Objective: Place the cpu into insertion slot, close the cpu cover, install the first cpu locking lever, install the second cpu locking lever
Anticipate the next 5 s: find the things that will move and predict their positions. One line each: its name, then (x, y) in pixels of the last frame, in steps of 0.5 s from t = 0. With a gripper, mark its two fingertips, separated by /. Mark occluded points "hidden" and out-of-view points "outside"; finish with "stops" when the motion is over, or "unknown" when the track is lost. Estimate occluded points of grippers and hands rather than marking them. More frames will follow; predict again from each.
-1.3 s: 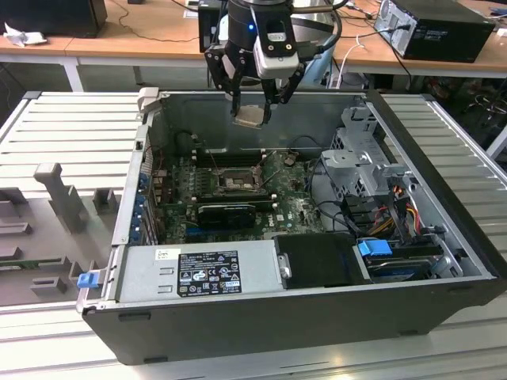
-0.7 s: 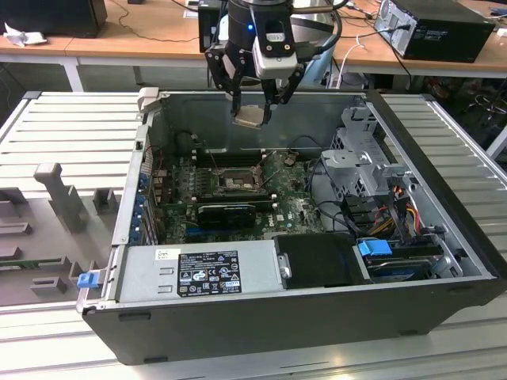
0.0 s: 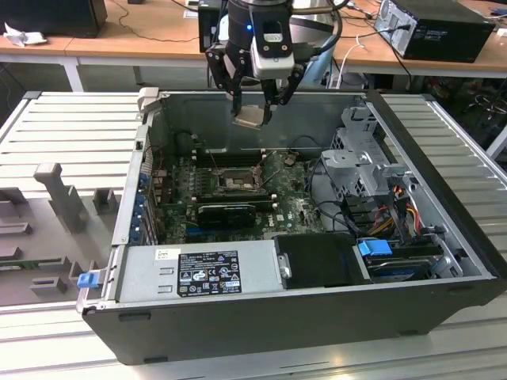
gripper: (265, 123)/(239, 116) (265, 125)/(240, 116) (266, 126)/(242, 117) (266, 127)/(243, 117) (266, 129)/(245, 117) (266, 130)/(246, 117) (266, 131)/(247, 118) (266, 131)/(248, 118) (265, 133)/(249, 118) stops

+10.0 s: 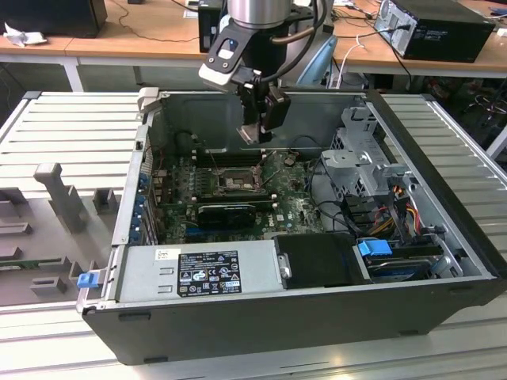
silver cpu chip: (253, 131) (253, 134) (253, 135) (252, 136) (251, 136) (250, 137) (250, 139) (250, 141) (250, 144) (249, 147) (249, 151)
gripper: (263, 144)/(251, 128) (262, 146)/(251, 130) (262, 147)/(252, 131) (261, 147)/(251, 131) (260, 148)/(251, 132) (260, 149)/(251, 132) (259, 150)/(251, 134) (258, 153)/(251, 136) (258, 155)/(251, 138) (257, 156)/(251, 140) (255, 160)/(250, 143)

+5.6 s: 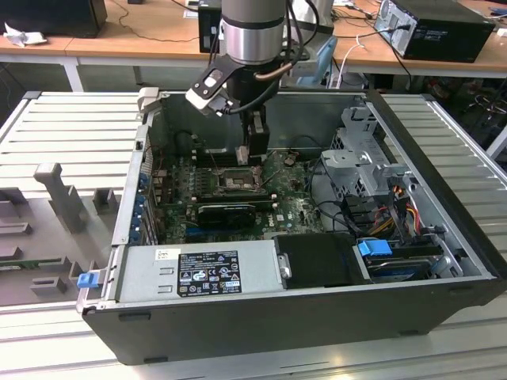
silver cpu chip: (248, 154) (248, 157) (248, 160) (247, 165) (246, 169) (242, 172) (241, 173) (240, 175) stops
gripper: (254, 167)/(250, 150) (253, 170)/(250, 153) (252, 174)/(250, 157) (251, 178)/(249, 161) (250, 182)/(248, 165) (242, 185)/(241, 168) (241, 184)/(240, 168) (241, 188)/(239, 172) stops

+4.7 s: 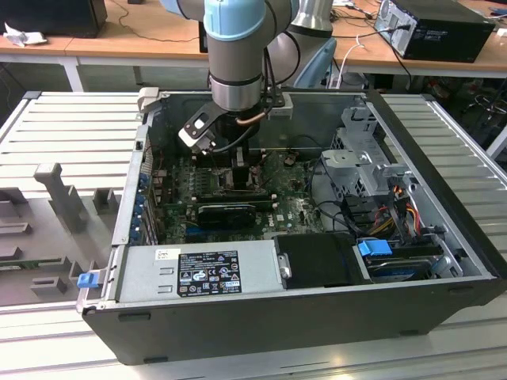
gripper: (240, 190)/(238, 174) (240, 191)/(238, 175) (240, 191)/(238, 175) (240, 192)/(238, 174) (240, 191)/(238, 172) (240, 187)/(238, 168) (240, 185)/(238, 168) (240, 179)/(239, 172) (239, 174)/(239, 174) stops

